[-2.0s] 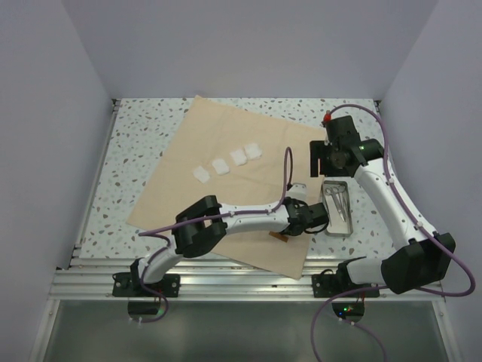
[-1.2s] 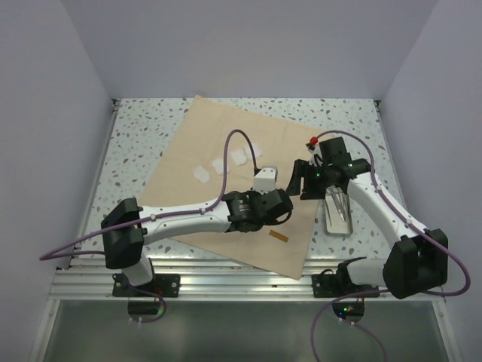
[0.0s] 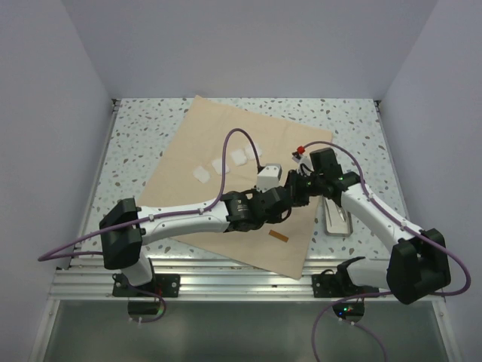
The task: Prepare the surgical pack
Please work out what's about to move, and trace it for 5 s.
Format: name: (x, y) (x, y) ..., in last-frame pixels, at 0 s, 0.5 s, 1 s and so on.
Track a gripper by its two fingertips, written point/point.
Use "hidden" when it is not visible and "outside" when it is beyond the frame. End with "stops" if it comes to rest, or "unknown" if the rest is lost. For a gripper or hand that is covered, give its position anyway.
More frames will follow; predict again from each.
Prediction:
brown adhesive bandage: hidden (300, 191) hidden hidden (328, 198) stops
brown adhesive bandage: (279, 236) (279, 236) (279, 236) (279, 236) (279, 236) (279, 236) (279, 236) (279, 236) (279, 236) (275, 233) (269, 229)
robot's left gripper: (271, 208)/(279, 209) (242, 198)/(256, 198) (241, 200)/(254, 201) (244, 202)/(257, 203) (246, 202)/(258, 203) (244, 203)/(256, 205) (253, 227)/(269, 225) (266, 233)/(281, 227) (267, 234)/(281, 228) (268, 235)/(278, 230) (266, 234)/(271, 232)
robot's right gripper: (273, 204)/(273, 204) (307, 183)/(307, 183) (337, 191)/(337, 191) (332, 192)/(332, 192) (328, 195)/(329, 195) (331, 189)/(341, 189) (316, 175)/(330, 176) (311, 173)/(325, 173) (307, 171)/(321, 171) stops

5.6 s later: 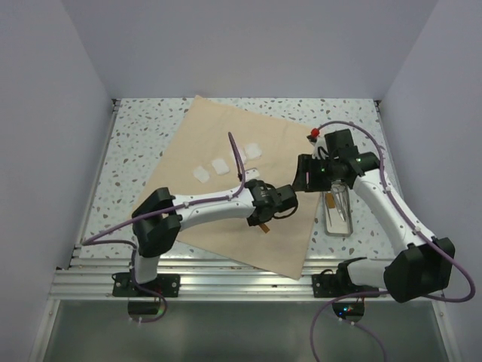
brown adhesive bandage: (261, 225) (259, 209) (260, 207) (271, 204) (312, 194) (337, 207) stops
robot's left gripper: (253, 218)/(258, 216) (248, 200)/(253, 198) (251, 199)/(257, 197) (250, 196)/(260, 194) (218, 183)/(238, 176) (213, 188)/(232, 183) (211, 177)/(230, 172) (198, 159)/(214, 155) (195, 170)/(206, 166) (199, 174)/(207, 171) (202, 175)/(210, 172)
robot's right gripper: (291, 189)/(304, 190) (270, 210)/(277, 210) (260, 209)/(265, 208) (259, 208)/(259, 208) (309, 197)/(309, 197) (338, 205)/(340, 205) (328, 202)/(339, 203) (283, 181)/(295, 180) (278, 187)/(290, 185) (278, 191)/(290, 189) (277, 191)/(289, 190)

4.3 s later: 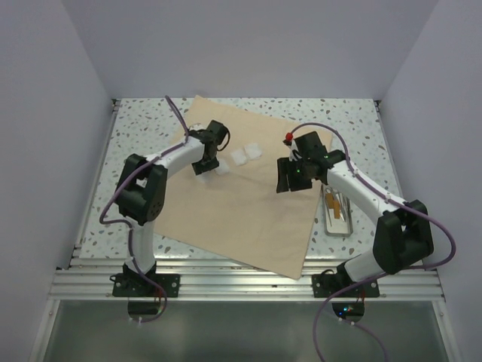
white gauze square: (201, 174) (203, 174) (204, 174) (204, 174) (209, 174) (213, 168) (218, 168) (221, 168) hidden hidden hidden
robot's left gripper: (199, 172)/(208, 169) (202, 176)/(210, 173) (203, 175)/(209, 173) (206, 174)/(206, 174) (212, 171)/(212, 171) (210, 163)/(210, 163) (212, 162)/(212, 162) (218, 158)/(218, 158) stops

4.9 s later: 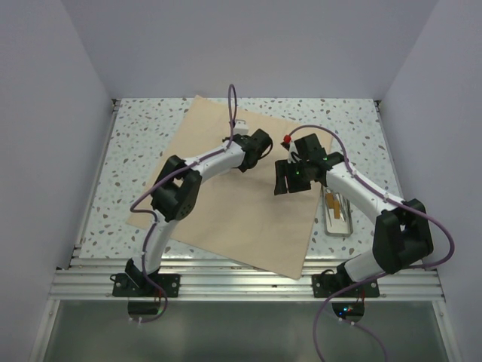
robot's left gripper: (220, 160)/(220, 160) (221, 162)/(221, 162) (223, 163)/(223, 163) (224, 165)/(224, 165) (226, 166)/(226, 166) (224, 166)/(228, 166) (211, 164)/(223, 163) (214, 168)/(224, 165) (215, 168)/(225, 164) (211, 167)/(221, 163) (213, 171)/(222, 168)

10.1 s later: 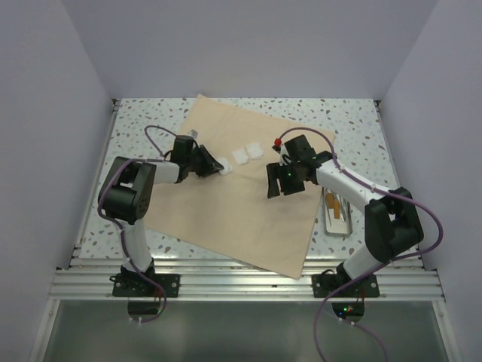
white gauze square: (224, 166) (228, 165) (236, 171) (246, 187) (251, 190) (257, 192) (287, 192) (329, 190) (331, 194) stops
white gauze square: (224, 166) (228, 165) (236, 171) (246, 187) (251, 190) (257, 192) (287, 192) (329, 190) (331, 194) stops
robot's left gripper: (221, 168)/(223, 167) (222, 164)/(222, 164) (241, 179)/(241, 179) (244, 190)/(244, 190) (248, 192)/(248, 192) (250, 193)/(250, 194) (239, 182)/(249, 184) (238, 193)/(247, 195) stops
robot's right gripper: (269, 196)/(283, 193) (264, 196)/(285, 192) (251, 188)/(267, 185) (252, 191)/(260, 191) (251, 188)/(256, 187) (253, 191)/(253, 191) (303, 176)/(303, 176) (336, 186)/(336, 186) (329, 191)/(329, 191) (331, 194)/(333, 194) (331, 192)/(341, 194)

